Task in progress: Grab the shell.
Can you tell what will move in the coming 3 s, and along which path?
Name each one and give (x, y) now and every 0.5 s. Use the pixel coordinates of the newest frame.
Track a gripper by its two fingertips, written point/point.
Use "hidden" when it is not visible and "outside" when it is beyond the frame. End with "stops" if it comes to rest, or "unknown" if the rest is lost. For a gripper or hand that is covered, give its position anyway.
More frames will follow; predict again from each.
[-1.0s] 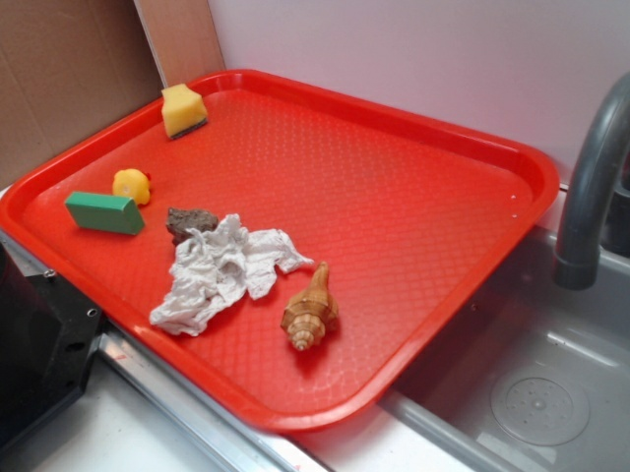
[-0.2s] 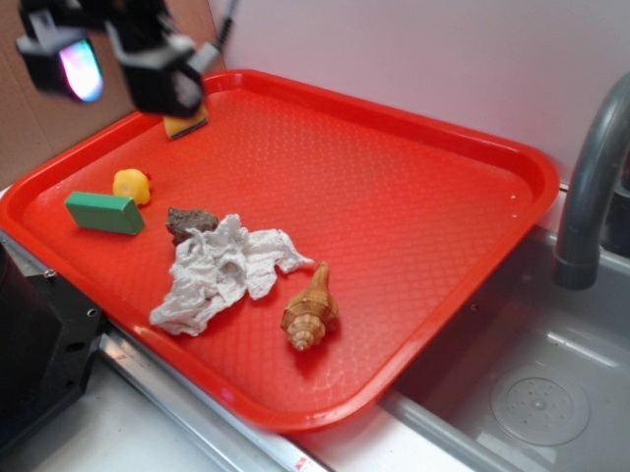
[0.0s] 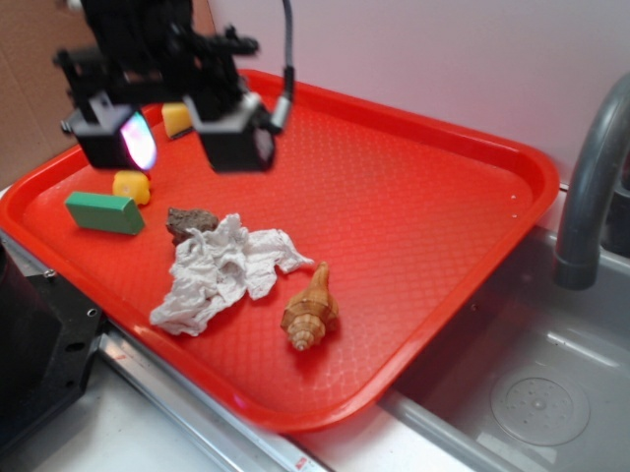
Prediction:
brown spiral seashell: (310, 311) (310, 311) (310, 311) (302, 297) (294, 283) (230, 181) (130, 21)
robot's right gripper: (155, 177)/(244, 176) (188, 235)/(282, 232) (208, 259)/(299, 260) (253, 328)/(342, 344) (287, 326)/(362, 342) (217, 212)/(275, 225) (118, 45)/(176, 64)

